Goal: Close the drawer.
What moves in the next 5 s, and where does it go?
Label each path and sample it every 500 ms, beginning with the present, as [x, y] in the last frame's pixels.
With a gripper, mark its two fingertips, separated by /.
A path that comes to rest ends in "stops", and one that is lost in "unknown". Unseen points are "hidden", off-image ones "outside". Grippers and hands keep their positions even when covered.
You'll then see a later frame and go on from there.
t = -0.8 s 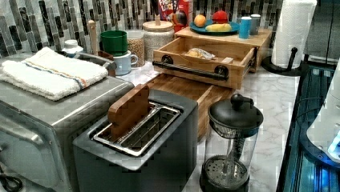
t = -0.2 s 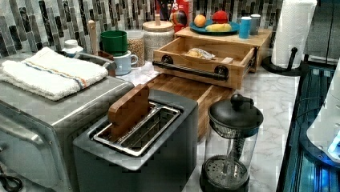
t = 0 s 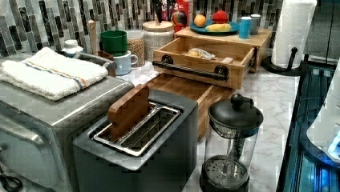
wooden drawer with black handle: [205, 61] [205, 61] [205, 61] [205, 61] [205, 61] [206, 60] [208, 58] [212, 55] [216, 51] [219, 49] [219, 49]
black robot gripper: [160, 22]/[170, 19] [162, 40]/[172, 35] [164, 57]/[169, 54] [167, 74]/[170, 73] [175, 82]/[177, 81] [180, 80]/[182, 78] [185, 74]/[187, 73] [191, 69]/[193, 68] [198, 63]/[200, 62] [202, 59]/[204, 58] [202, 59]/[204, 58]

